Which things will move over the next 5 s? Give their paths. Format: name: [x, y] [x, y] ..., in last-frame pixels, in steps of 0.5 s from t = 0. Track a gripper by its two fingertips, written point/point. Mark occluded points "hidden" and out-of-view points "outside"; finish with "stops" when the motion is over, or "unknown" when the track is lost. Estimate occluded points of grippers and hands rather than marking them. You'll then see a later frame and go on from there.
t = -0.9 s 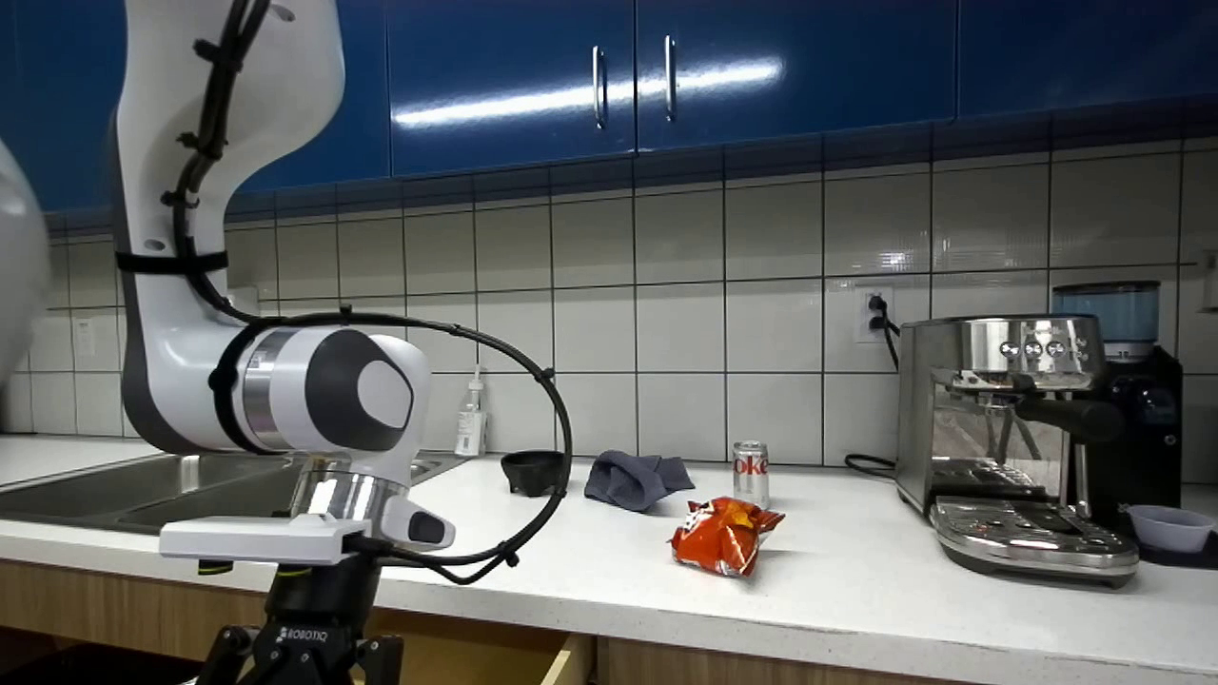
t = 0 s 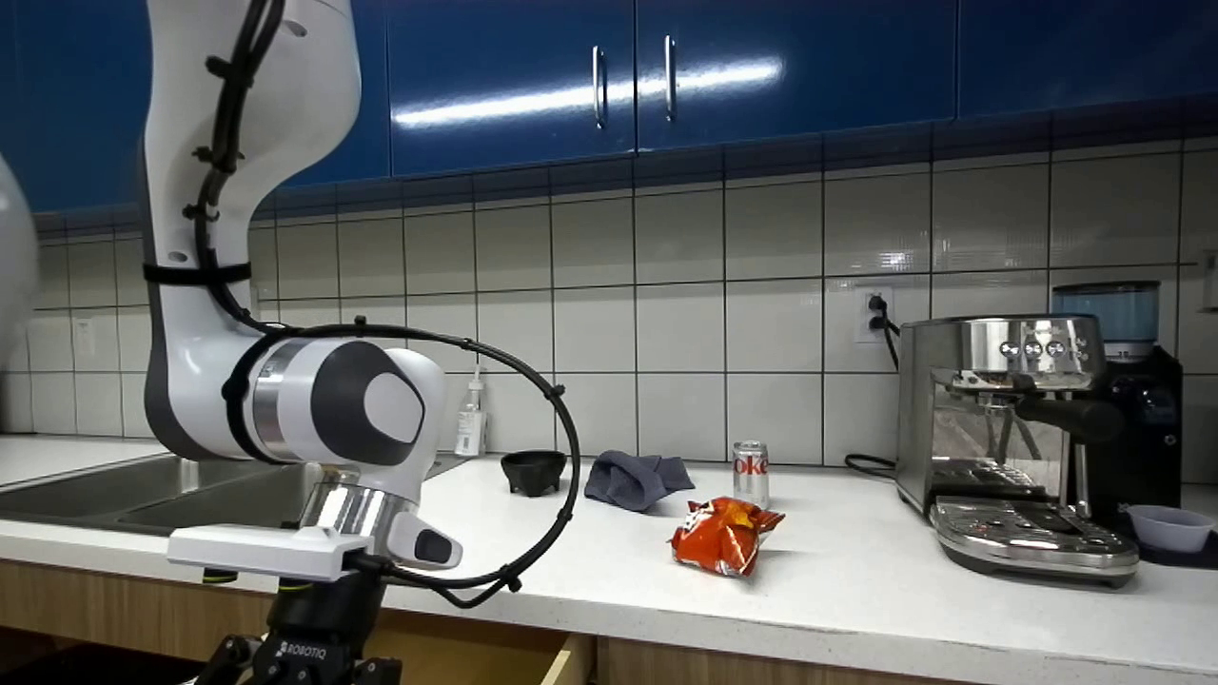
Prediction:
wooden drawer: [362, 670] [362, 670] [363, 670] [368, 669] [375, 666] [382, 664] [387, 663] [393, 662] [400, 660] [406, 658] [412, 656]

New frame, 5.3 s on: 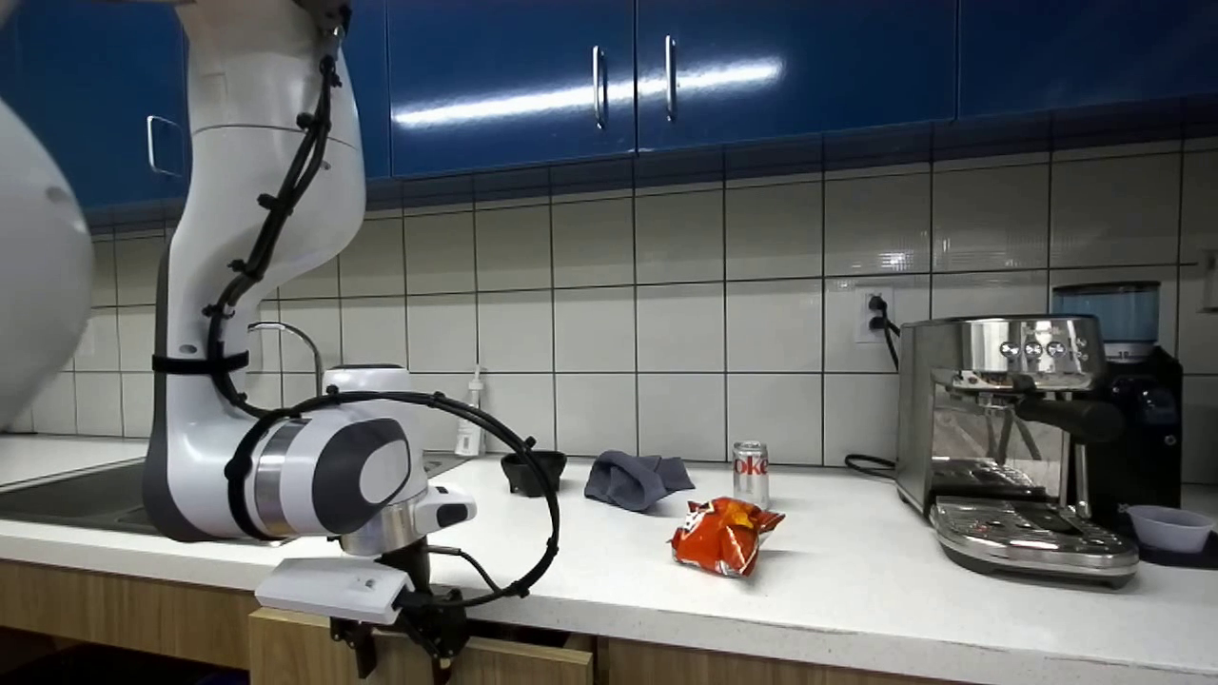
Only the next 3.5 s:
gripper: [440, 680]/[368, 673] [442, 678]/[371, 672] [438, 677]/[368, 670] [425, 646]/[356, 637] [427, 613]/[360, 599] [444, 580]/[385, 564] [457, 564]/[400, 546] [457, 561]/[400, 543]

